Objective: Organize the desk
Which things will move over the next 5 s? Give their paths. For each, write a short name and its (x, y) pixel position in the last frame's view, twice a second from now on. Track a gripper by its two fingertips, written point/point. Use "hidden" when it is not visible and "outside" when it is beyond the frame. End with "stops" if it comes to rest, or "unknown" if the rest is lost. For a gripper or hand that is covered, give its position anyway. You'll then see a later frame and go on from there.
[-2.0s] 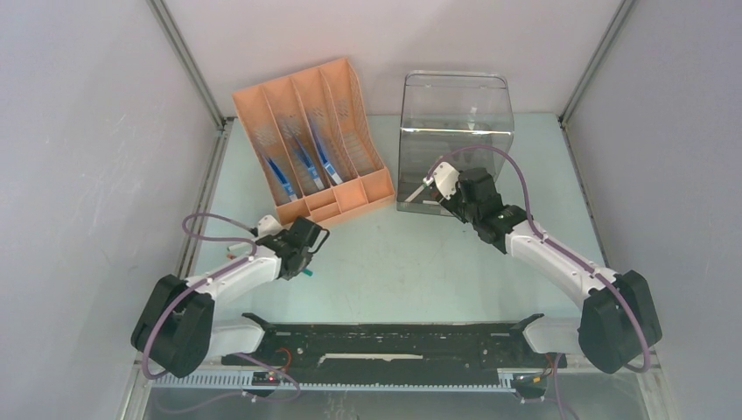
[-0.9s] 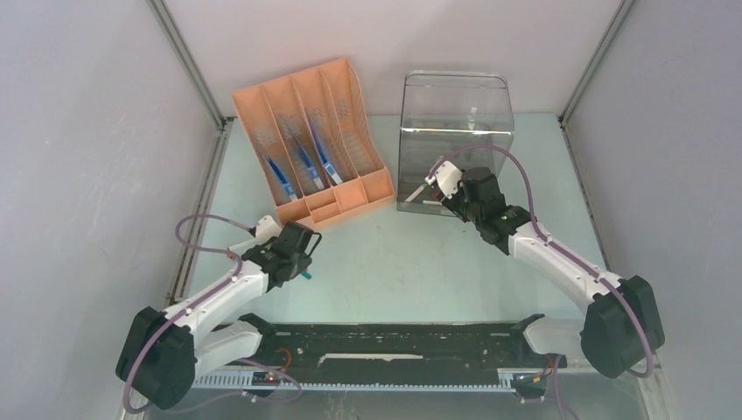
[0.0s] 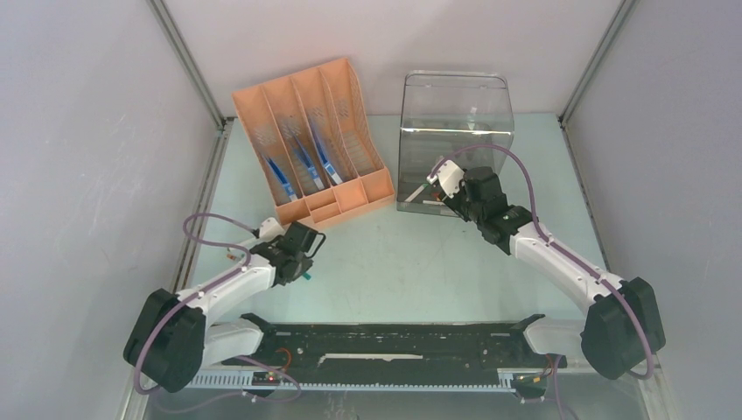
white marker with teal cap: (298, 262) (298, 262) (298, 262) (298, 262) (303, 261) (318, 257) (345, 237) (375, 219) (400, 213) (415, 214) (422, 215)
robot's left gripper: (294, 269)/(301, 264) (290, 269)/(297, 264) (292, 270)/(297, 266) (297, 269)/(298, 268) (299, 266)/(300, 265) (317, 260)/(318, 259) (345, 238)/(345, 238) (375, 220)/(376, 220) (403, 217)/(403, 218) (416, 219)/(417, 219) (422, 223)/(422, 223)
robot's right gripper: (460, 201)/(470, 190) (460, 201)/(470, 190) (460, 201)/(470, 190) (460, 201)/(470, 189) (452, 206)/(462, 194) (431, 224)/(438, 211) (411, 237)/(417, 224) (412, 245)/(415, 226) (412, 223)/(419, 210) (415, 214)/(422, 207) (418, 210)/(420, 207)

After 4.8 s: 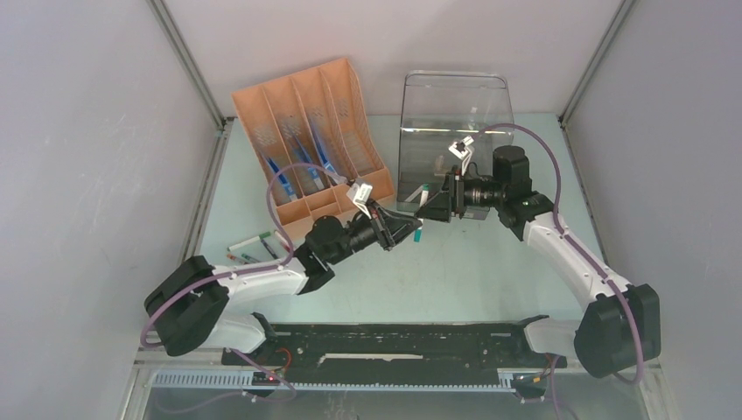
white marker with teal cap: (421, 213) (423, 217) (429, 220) (445, 205) hidden hidden hidden hidden hidden hidden hidden
robot's left gripper: (420, 221)/(421, 222) (422, 224)/(423, 224) (394, 209)/(411, 223) (330, 211)/(359, 217) (316, 221)/(346, 223) (310, 224)/(340, 223) (293, 224)/(319, 216) (266, 237)/(284, 217) (252, 236)/(260, 218) (253, 250)/(260, 232) (247, 249)/(251, 232)
robot's right gripper: (416, 212)/(421, 206) (417, 211)/(418, 210) (420, 217)/(421, 215) (445, 199)/(447, 197) (451, 180)/(453, 178) (444, 191)/(450, 180) (429, 210)/(440, 189) (425, 231)/(433, 209) stops

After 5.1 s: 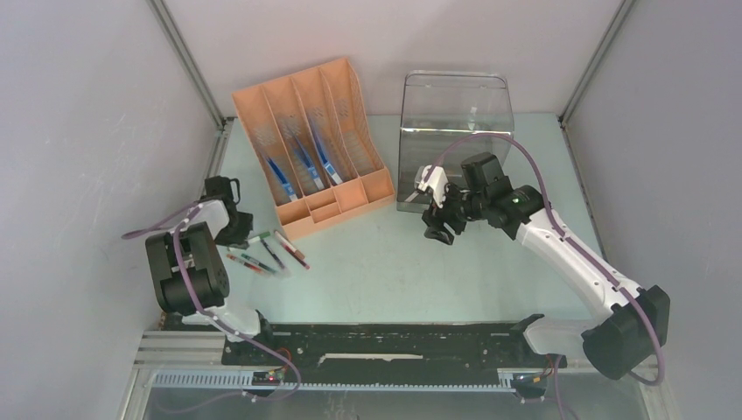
white marker with green cap: (248, 241) (253, 232) (256, 227) (254, 227) (256, 226) (280, 220) (327, 213) (368, 207) (396, 205) (408, 205) (413, 206)
robot's left gripper: (247, 246)/(250, 231) (252, 233)/(253, 231) (256, 227)/(256, 227) (253, 229)/(253, 229) (259, 230)/(259, 230) (278, 221)/(278, 221) (326, 211)/(326, 211) (371, 204)/(371, 204) (400, 204)/(400, 204) (411, 207)/(411, 207) (416, 207)/(416, 207)
robot's right gripper: (425, 235)/(433, 213) (425, 235)/(433, 213) (426, 234)/(434, 211) (424, 237)/(431, 213) (420, 242)/(425, 218) (411, 254)/(413, 231) (406, 256)/(406, 235) (413, 237)/(416, 220) (413, 231)/(418, 216) (412, 228)/(418, 216) (415, 221)/(417, 217)

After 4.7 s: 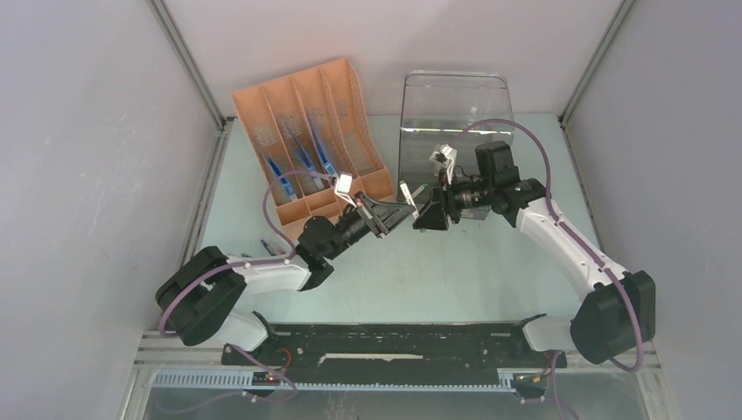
white marker with green cap: (412, 205) (414, 206) (429, 202) hidden hidden hidden hidden hidden hidden hidden hidden
robot's left gripper: (414, 207)/(414, 207) (416, 206)/(416, 206) (384, 199)/(398, 204) (317, 210)/(346, 210) (311, 219)/(340, 217) (310, 224)/(339, 222) (311, 228)/(338, 223) (297, 248)/(314, 236) (292, 248)/(304, 237) (292, 254)/(303, 244) (292, 255)/(302, 247)
robot's right gripper: (414, 224)/(418, 215) (416, 220)/(416, 220) (429, 215)/(429, 215) (466, 196)/(466, 196) (469, 191)/(469, 191) (467, 196)/(474, 186) (463, 198)/(472, 185) stops

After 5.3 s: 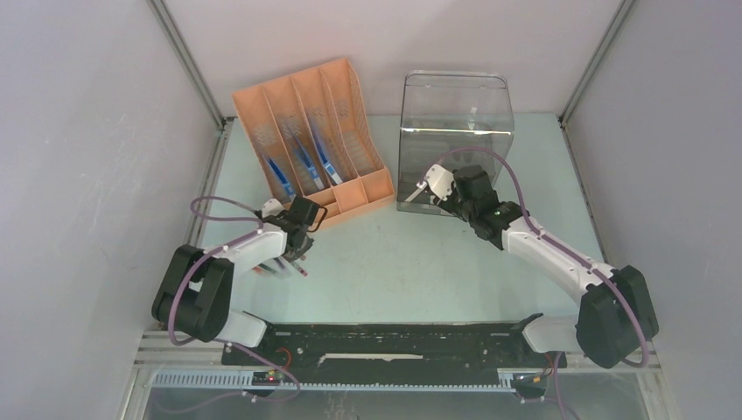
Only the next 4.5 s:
white marker with brown cap: (290, 245) (290, 245) (287, 234) (285, 223) (312, 210) (345, 207) (376, 209) (408, 210) (420, 212) (422, 213)
robot's left gripper: (294, 252)/(299, 248) (296, 251)/(297, 251) (293, 247)/(293, 247) (287, 233)/(287, 232) (316, 222)/(317, 221) (355, 217)/(355, 217) (385, 219)/(385, 219) (407, 222)/(407, 222) (418, 225)/(418, 225) (421, 224)/(422, 225)
robot's right gripper: (460, 201)/(469, 188) (461, 201)/(470, 188) (459, 202)/(469, 188) (454, 206)/(463, 192) (441, 216)/(450, 202) (426, 220)/(434, 206) (426, 221)/(433, 208) (419, 226)/(423, 212) (415, 218)/(420, 208) (417, 212)/(417, 212)

